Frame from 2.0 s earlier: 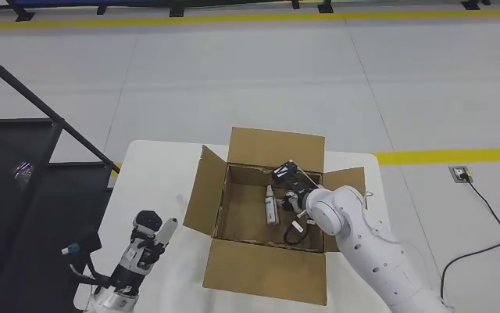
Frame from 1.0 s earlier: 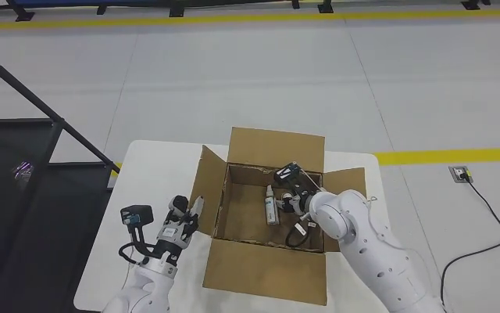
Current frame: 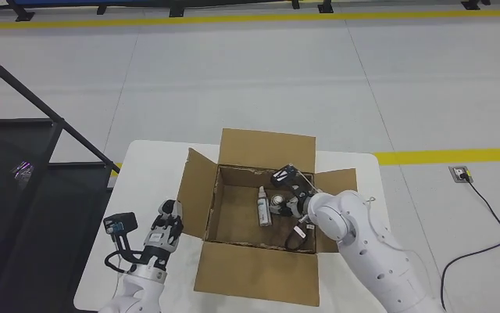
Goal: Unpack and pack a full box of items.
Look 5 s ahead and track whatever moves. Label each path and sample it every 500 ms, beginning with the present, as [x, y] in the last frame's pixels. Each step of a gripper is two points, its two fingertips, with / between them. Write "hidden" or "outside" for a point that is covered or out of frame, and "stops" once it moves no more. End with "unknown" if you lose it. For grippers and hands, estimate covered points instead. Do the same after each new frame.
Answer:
white spray bottle: [263, 207] [258, 208] [248, 208] [243, 208] [243, 208] [242, 208] [242, 208] [242, 208] [242, 208] [242, 208] hidden
small blue can: [277, 203] [272, 205] [272, 198] [299, 194] [343, 196] [366, 201] [361, 209] stops
robot's left gripper: [177, 200]/[177, 200] [171, 201]/[171, 201] [165, 200]/[166, 200] [157, 200]/[178, 196] [150, 202]/[185, 196] [151, 199]/[188, 194] [152, 201]/[188, 196] [148, 205]/[182, 199] [136, 208]/[171, 201] [116, 221]/[148, 211] [121, 222]/[153, 214]
robot's right gripper: [269, 210]/[296, 192] [259, 214]/[283, 194] [262, 200]/[271, 194] [304, 164]/[317, 158] [373, 171]/[387, 170] [362, 200]/[373, 200] [352, 204]/[372, 203] [350, 197]/[384, 197] [306, 178]/[358, 158] [225, 219]/[261, 186] [220, 221]/[256, 196]

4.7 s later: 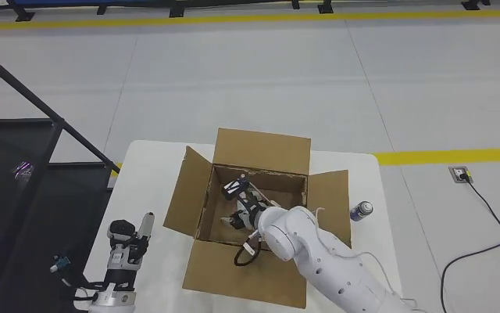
white spray bottle: [242, 208] hidden hidden hidden hidden hidden [241, 203] [280, 188] [334, 219] [363, 244] [358, 245]
robot's left gripper: [119, 222]/[152, 214] [121, 222]/[154, 214] [105, 229]/[135, 214] [103, 230]/[132, 214] [107, 227]/[137, 211] [112, 222]/[143, 207] [113, 224]/[143, 209] [116, 222]/[145, 208] [111, 214]/[138, 196] [114, 211]/[143, 193] [110, 212]/[138, 192]
robot's right gripper: [220, 222]/[256, 196] [220, 219]/[257, 197] [225, 216]/[264, 199] [236, 214]/[251, 209] [227, 205]/[235, 202] [232, 201]/[242, 198] [231, 203]/[240, 199] [255, 190]/[266, 188] [371, 233]/[382, 240] [353, 244]/[362, 249] [346, 236]/[375, 251]

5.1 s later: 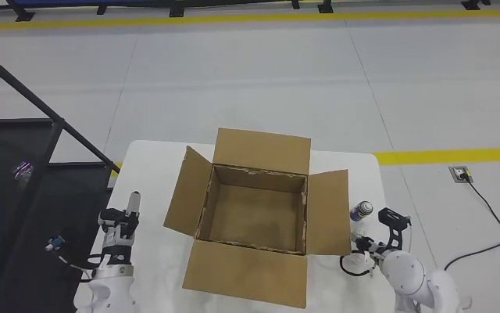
cardboard box: [255, 210] [255, 210] [255, 210] [248, 207] stops
robot's left gripper: [109, 212]/[137, 192] [106, 216]/[132, 196] [102, 225]/[124, 204] [105, 228]/[125, 209] [129, 223]/[143, 223] [151, 225]/[163, 235] [113, 214]/[115, 215] [111, 214]/[115, 213] [114, 213]/[116, 209] [109, 213]/[109, 208] [104, 213]/[103, 208]
robot's right gripper: [348, 234]/[381, 252] [378, 200]/[409, 227] [327, 197]/[359, 211] [306, 194]/[336, 202] [321, 190]/[353, 200] [328, 197]/[363, 206] [337, 237]/[377, 242] [339, 245]/[381, 251] [338, 244]/[378, 251] [343, 245]/[369, 250] [351, 244]/[360, 246]

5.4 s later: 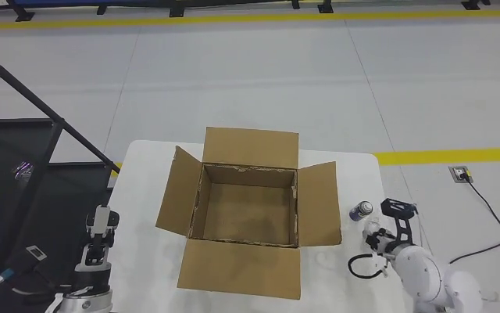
white spray bottle: [370, 232] [359, 185] [250, 189] hidden hidden [250, 205] [246, 205] stops
small blue can: [361, 210] [361, 210] [361, 210] [361, 210] [361, 210] [361, 210] [361, 210] [361, 210] [366, 202] [342, 190] [280, 193]
robot's left gripper: [103, 211]/[103, 207] [99, 217]/[96, 213] [88, 224]/[80, 221] [86, 228]/[77, 225] [93, 226]/[88, 224] [97, 225]/[95, 223] [113, 221]/[117, 216] [126, 215]/[138, 207] [126, 215]/[138, 207] [121, 219]/[132, 211] [106, 229]/[111, 220]
robot's right gripper: [366, 233]/[376, 235] [353, 187]/[364, 188] [246, 197]/[256, 193] [236, 209]/[245, 206] [221, 210]/[256, 200] [243, 216]/[289, 199] [354, 194]/[406, 207] [347, 199]/[391, 209] [358, 203]/[369, 205] [381, 171]/[394, 174] [263, 197]/[275, 191]

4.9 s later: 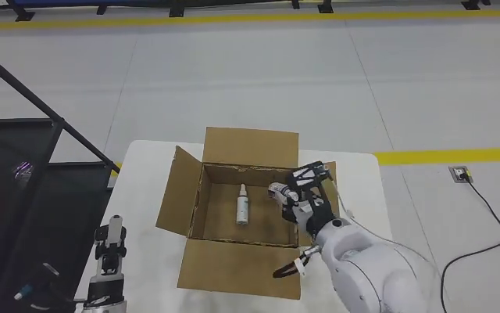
small blue can: [281, 192] [273, 197] [266, 201] [259, 204] stops
robot's left gripper: [109, 227]/[116, 218] [110, 235]/[118, 224] [118, 228]/[132, 217] [147, 219]/[172, 215] [181, 221]/[211, 222] [198, 225]/[231, 225] [198, 226]/[230, 223] [163, 227]/[187, 219] [160, 278]/[181, 275] [185, 278]/[192, 287] [193, 240]/[196, 245]
robot's right gripper: [279, 191]/[292, 186] [253, 204]/[263, 199] [241, 206]/[274, 192] [248, 207]/[291, 192] [337, 203]/[361, 201] [315, 214]/[325, 206] [269, 227]/[283, 210] [254, 229]/[274, 213] [261, 239]/[279, 210] [277, 190]/[295, 184] [297, 146]/[309, 158]

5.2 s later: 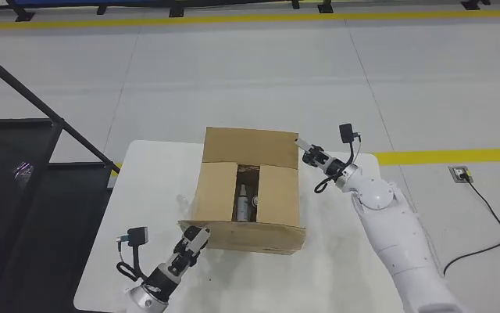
robot's left gripper: [199, 230]/[207, 231] [200, 220]/[215, 215] [207, 216]/[233, 212] [206, 215]/[232, 208] [165, 215]/[184, 203] [118, 254]/[145, 230] [123, 252]/[156, 232] [135, 239]/[179, 233] [153, 222]/[197, 224] [132, 221]/[178, 210] [133, 220]/[177, 207]
robot's right gripper: [296, 140]/[307, 153] [300, 136]/[296, 146] [301, 159]/[291, 167] [284, 179]/[284, 192] [275, 187]/[279, 199] [276, 196]/[277, 204] [276, 198]/[277, 204] [284, 187]/[281, 199] [284, 187]/[280, 200] [280, 186]/[277, 200] [278, 184]/[275, 199]

